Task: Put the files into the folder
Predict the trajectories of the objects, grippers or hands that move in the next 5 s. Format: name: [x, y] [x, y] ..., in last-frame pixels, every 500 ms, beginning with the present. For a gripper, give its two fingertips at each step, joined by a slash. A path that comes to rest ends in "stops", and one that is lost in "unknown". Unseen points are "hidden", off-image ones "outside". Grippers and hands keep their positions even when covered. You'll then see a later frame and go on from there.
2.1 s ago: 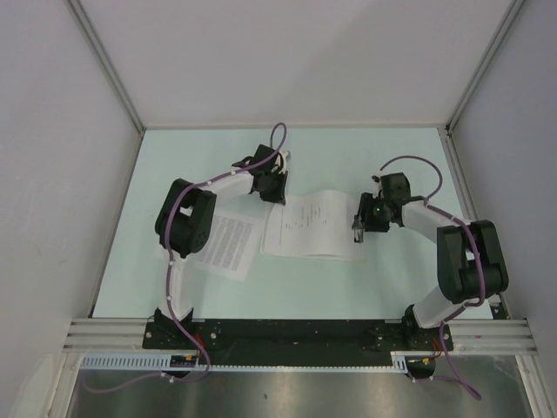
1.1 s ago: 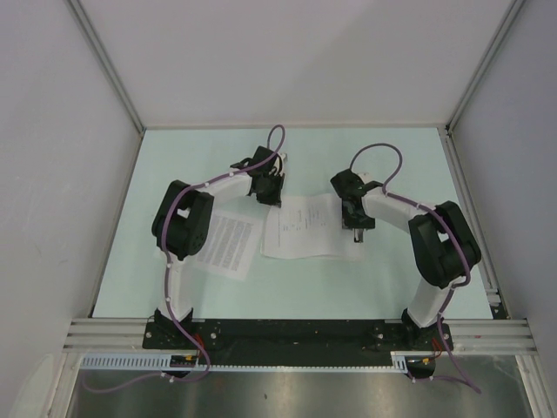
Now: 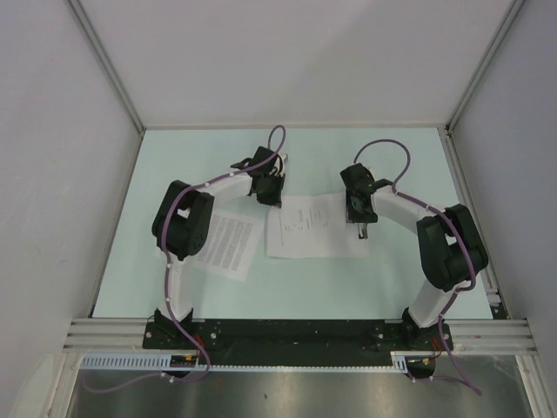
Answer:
clear clipboard folder with metal clip: [317, 227] [318, 226] [318, 226] [319, 225] [320, 224] [323, 223] [323, 223] [323, 223] [325, 221] stops
paper sheet with sparse text: [314, 226] [315, 226] [315, 226] [316, 225] [317, 224] [319, 223] [319, 223] [319, 223] [322, 221] stops
robot's right gripper: [355, 221]/[366, 221] [358, 221]/[372, 221] [359, 223]/[371, 224] [359, 223]/[369, 223] [364, 221]/[365, 221] [358, 221]/[358, 221] [354, 210]/[370, 211] [362, 220]/[380, 220] [364, 217]/[375, 217] [363, 214]/[379, 215] [365, 211]/[377, 212]

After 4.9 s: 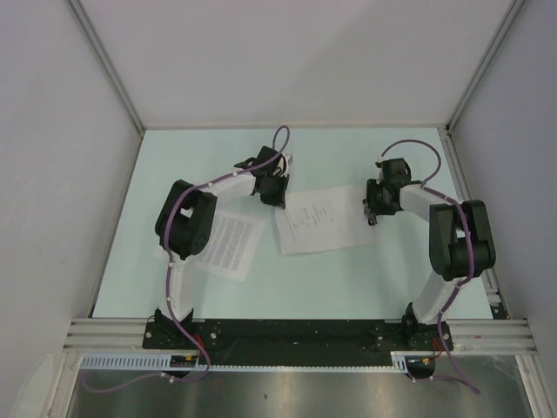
robot's left gripper: [284, 207]/[284, 207] [284, 207]/[284, 207] [285, 206]/[285, 206] [287, 202]/[287, 202] [284, 201]/[284, 201] [285, 200]/[285, 200] [285, 200]/[285, 200] [285, 200]/[285, 200] [285, 200]/[285, 200] [287, 194]/[287, 194] [276, 194]/[295, 200]
robot's right gripper: [366, 212]/[377, 213] [365, 208]/[375, 208] [366, 207]/[371, 207] [364, 207]/[368, 207] [366, 210]/[367, 210] [356, 210]/[368, 213] [354, 218]/[367, 218] [359, 217]/[366, 217] [359, 213]/[366, 214] [360, 213]/[361, 213] [365, 213]/[365, 213]

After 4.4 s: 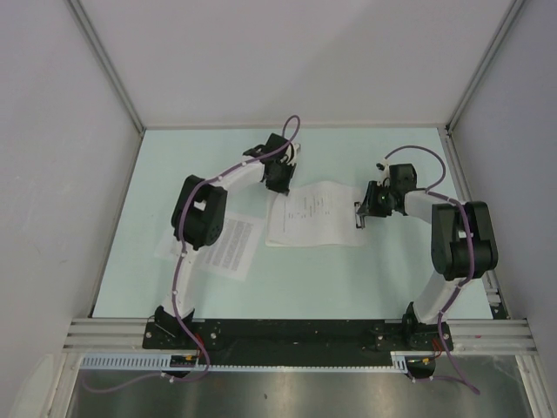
clear clipboard folder with metal clip: [316, 217] [323, 215] [329, 214] stops
paper sheet with sparse text: [315, 214] [321, 214] [327, 213] stops
robot's left gripper: [287, 195]/[287, 195] [278, 194]/[295, 199] [224, 185]/[251, 184] [214, 230]/[225, 223] [218, 236]/[225, 228] [221, 234]/[227, 226] [222, 234]/[226, 228] stops
robot's right gripper: [358, 212]/[363, 213] [363, 213]/[363, 213] [376, 207]/[398, 211] [268, 201]/[292, 203] [250, 231]/[268, 235] [240, 231]/[257, 236] [240, 230]/[261, 231] [244, 221]/[266, 216] [238, 232]/[257, 227] [242, 230]/[259, 238] [233, 228]/[246, 241]

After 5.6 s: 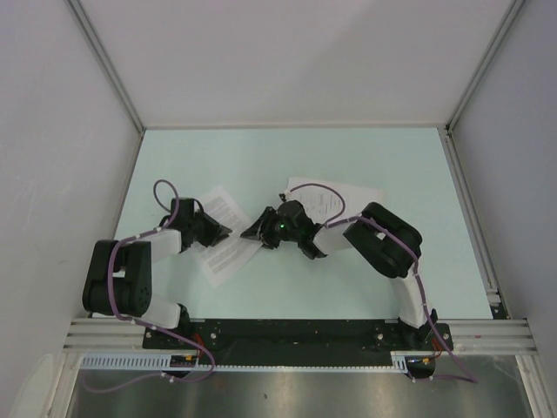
paper sheet with dense text: [216, 236] [249, 228] [300, 223] [324, 216] [327, 213] stops
robot's left gripper: [227, 235]/[230, 231] [220, 208]/[237, 197] [270, 206]/[290, 201] [279, 205]/[297, 199] [281, 205]/[299, 199] [282, 204]/[299, 198] [283, 204]/[300, 199] [284, 198]/[303, 192] [299, 202]/[316, 200] [309, 210]/[324, 208] [310, 210]/[325, 208]
robot's right gripper: [242, 235]/[248, 239] [286, 223]/[286, 223] [343, 213]/[343, 213] [359, 202]/[359, 202] [360, 198]/[360, 198] [359, 199]/[362, 197] [358, 198]/[364, 192] [376, 175]/[405, 172] [364, 211]/[385, 214] [374, 216]/[384, 217] [375, 215]/[383, 216]

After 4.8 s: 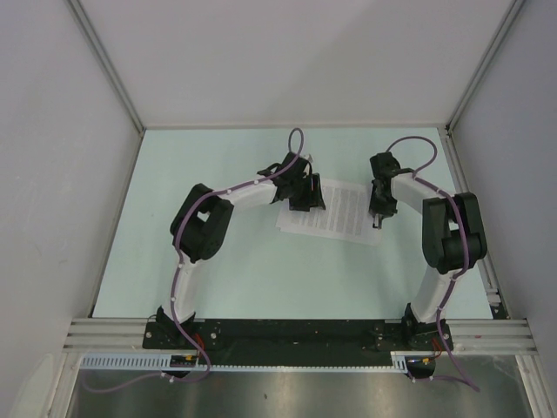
paper sheet with dense text: [328, 210] [328, 210] [329, 210] [328, 209] [326, 208] [324, 207] [326, 206] [327, 202] stops
robot's left gripper: [310, 210]/[325, 208] [310, 211]/[324, 209] [310, 211]/[324, 209] [308, 209]/[324, 206] [305, 209]/[322, 205] [304, 208]/[321, 204] [309, 209]/[327, 203] [307, 202]/[327, 199] [284, 178]/[307, 177] [261, 185]/[288, 182] [275, 193]/[300, 189]

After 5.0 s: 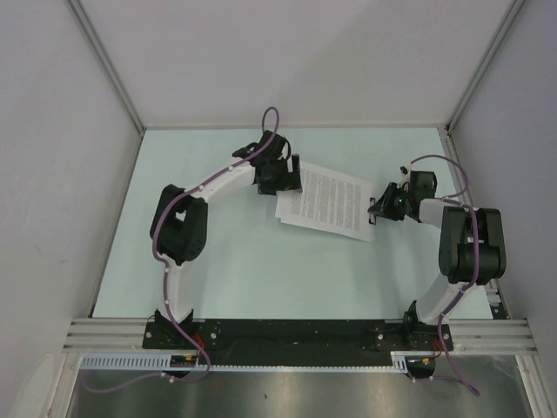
clear clipboard folder with metal clip: [330, 203] [326, 207] [323, 210] [323, 210] [321, 210] [321, 211] [320, 212] [320, 212] [317, 210] [300, 199] [285, 192]
paper sheet with sparse text: [328, 203] [324, 207] [320, 210] [320, 210] [320, 210] [319, 211] [319, 212] [319, 212] [315, 210] [299, 200] [285, 193]
paper sheet with dense text: [326, 200] [322, 204] [319, 207] [319, 208] [319, 209] [319, 211] [319, 212] [319, 212] [315, 210] [299, 200] [285, 193]
robot's left gripper: [276, 193]/[300, 189] [277, 196]/[299, 192] [275, 201]/[297, 197] [278, 202]/[303, 199] [277, 203]/[303, 199] [256, 198]/[282, 196] [241, 187]/[267, 187] [256, 221]/[280, 223] [255, 213]/[279, 216] [256, 203]/[280, 207] [250, 201]/[275, 204]
robot's right gripper: [371, 211]/[374, 212] [369, 212]/[372, 213] [367, 213]/[370, 214] [366, 213]/[369, 215] [365, 213]/[369, 215] [352, 207]/[374, 213] [356, 197]/[380, 201] [331, 240]/[354, 248] [335, 231]/[354, 242] [329, 190]/[346, 201] [299, 163]/[321, 169]

